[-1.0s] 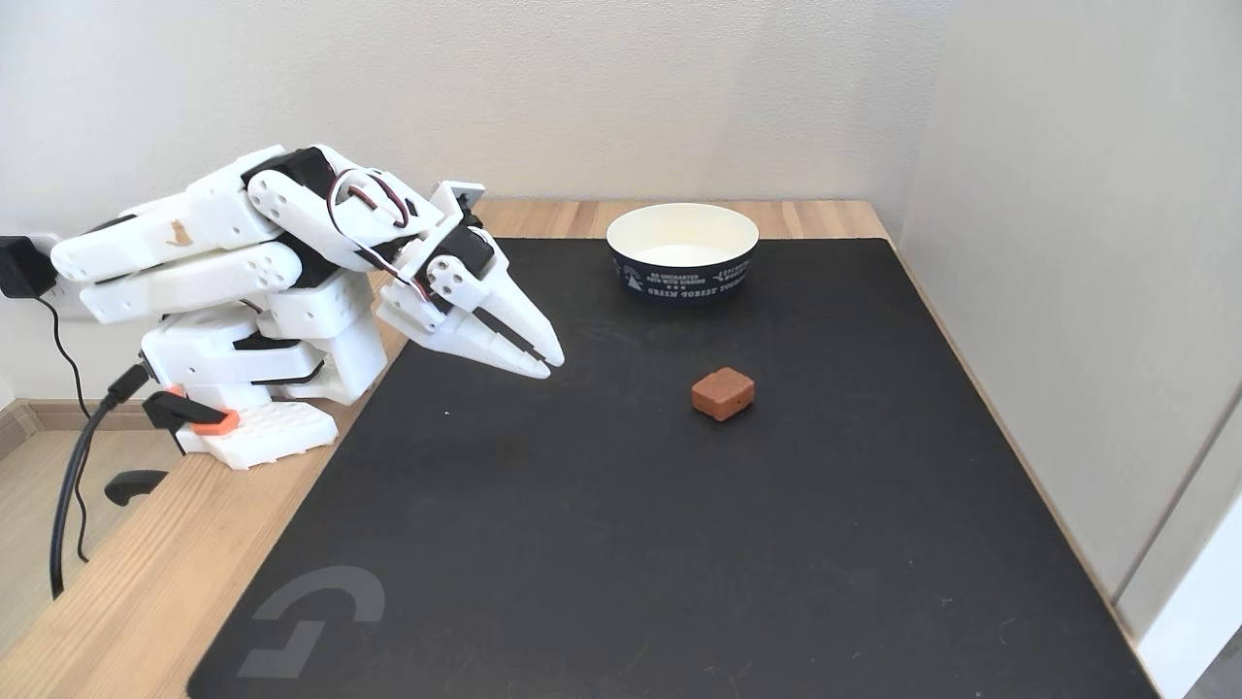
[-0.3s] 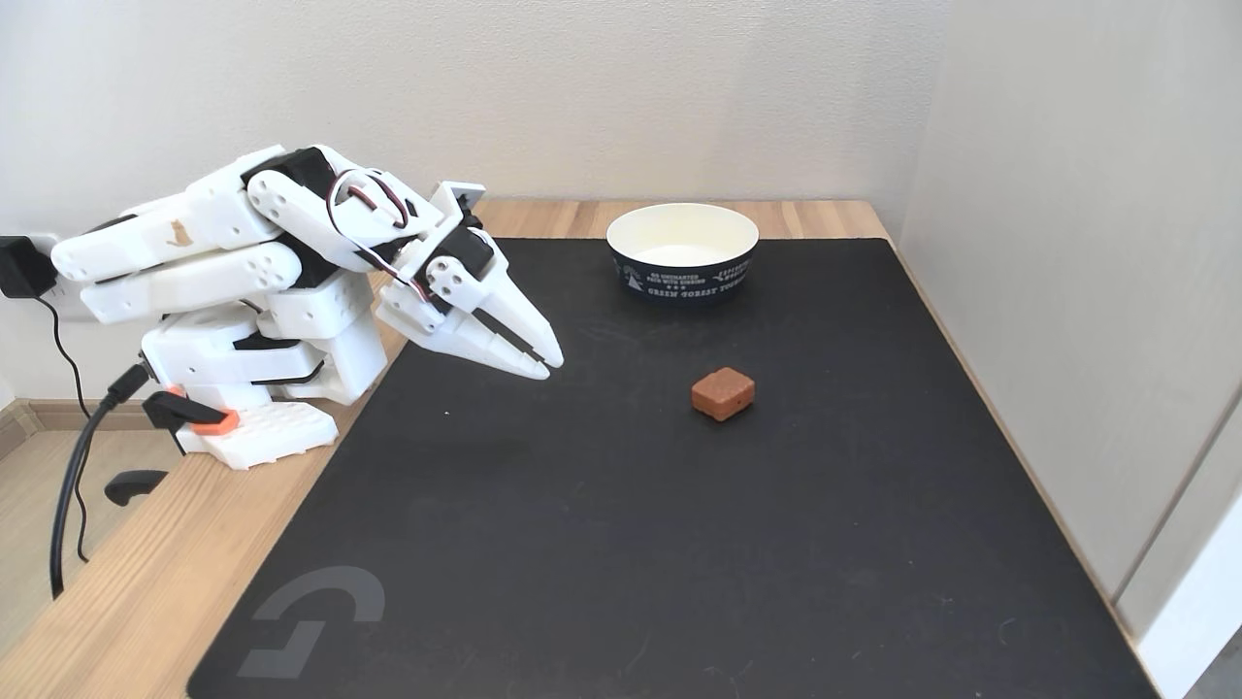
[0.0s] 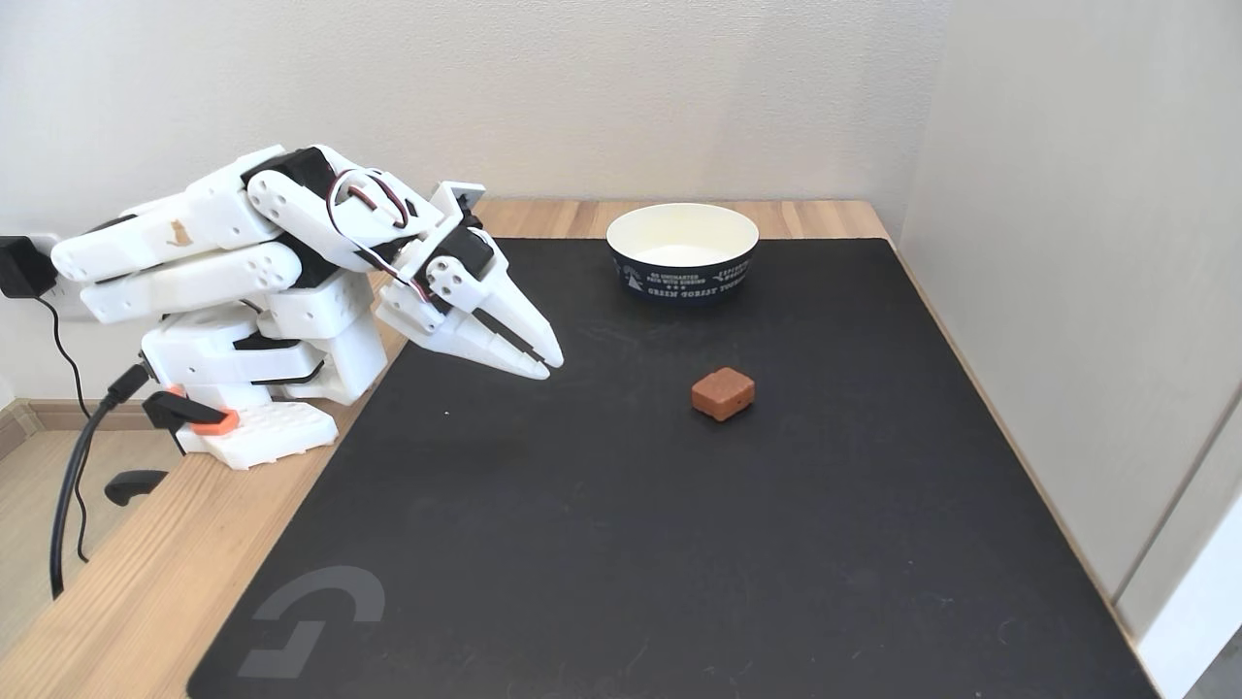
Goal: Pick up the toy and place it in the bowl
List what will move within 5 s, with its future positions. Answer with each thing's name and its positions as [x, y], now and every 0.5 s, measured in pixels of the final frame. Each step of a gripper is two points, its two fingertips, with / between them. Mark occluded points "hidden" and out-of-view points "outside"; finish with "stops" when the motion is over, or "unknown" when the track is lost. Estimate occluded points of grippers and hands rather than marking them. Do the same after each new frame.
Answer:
brown toy block: [722, 394] [722, 394] [722, 394] [722, 394] [722, 394] [722, 394] [722, 394] [722, 394] [722, 394] [753, 340] [693, 212]
gripper: [551, 370]/[551, 370] [551, 370]/[551, 370] [552, 371]/[555, 367] [548, 361]/[597, 307] [549, 324]/[630, 281] [679, 380]/[761, 354] [682, 428]/[750, 399] [686, 457]/[738, 433] [691, 443]/[721, 428] [742, 367]/[755, 358] [689, 238]/[700, 229]

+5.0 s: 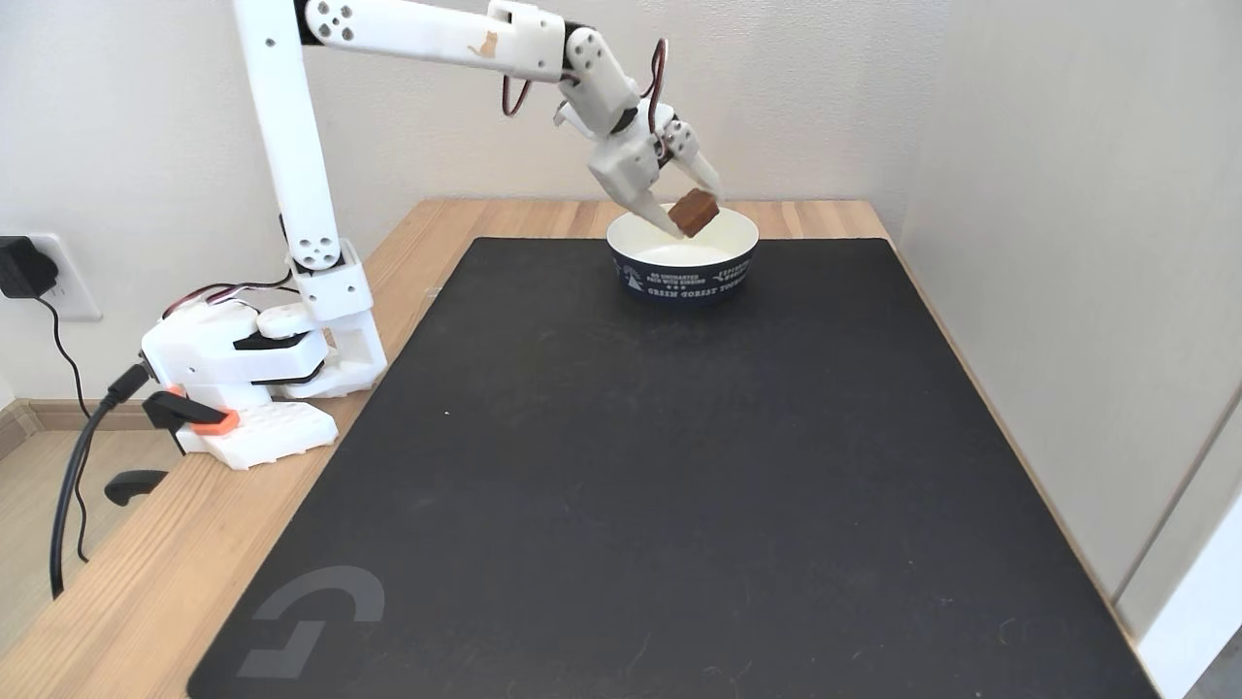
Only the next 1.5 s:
brown toy block: [693, 212] [706, 260] stops
gripper: [689, 238]/[700, 229] [684, 240]/[711, 214] [664, 204]/[664, 204] [589, 332]/[589, 332]

